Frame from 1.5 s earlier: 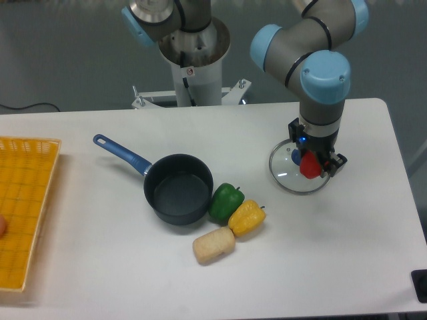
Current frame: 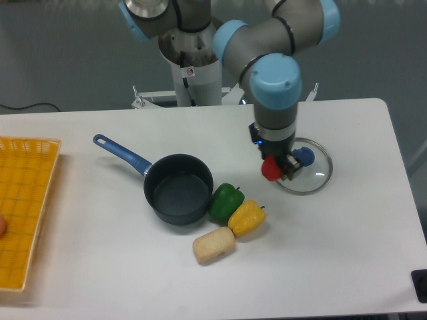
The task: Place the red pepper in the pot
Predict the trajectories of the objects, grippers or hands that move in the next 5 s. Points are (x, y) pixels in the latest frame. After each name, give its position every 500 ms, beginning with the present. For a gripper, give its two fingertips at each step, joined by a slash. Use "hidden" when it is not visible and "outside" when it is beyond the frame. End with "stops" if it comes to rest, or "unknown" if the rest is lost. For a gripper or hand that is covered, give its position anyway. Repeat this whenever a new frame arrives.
red bell pepper: (274, 167) (238, 173) (204, 179) (181, 179) (177, 180) (178, 184) (180, 187) (182, 189) (183, 191) stops
gripper: (281, 172)/(272, 163) (242, 178)/(233, 169) (208, 185)/(200, 177) (184, 185)/(176, 177) (179, 185)/(171, 177) (181, 190)/(173, 182) (184, 193)/(176, 185) (186, 195)/(179, 187) (187, 198)/(179, 189) (189, 201)/(176, 187) (191, 203)/(175, 185)

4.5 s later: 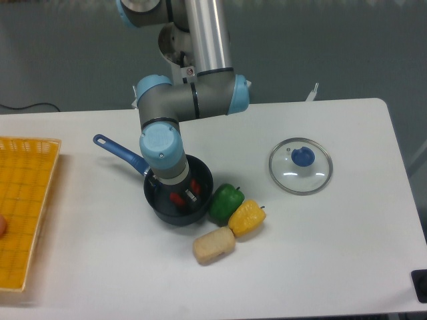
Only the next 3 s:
gripper: (189, 201)/(176, 187) (191, 203)/(175, 185) (192, 203)/(173, 183) (188, 199)/(170, 179) (191, 193)/(172, 173) (225, 187)/(200, 164) (277, 172)/(250, 147)

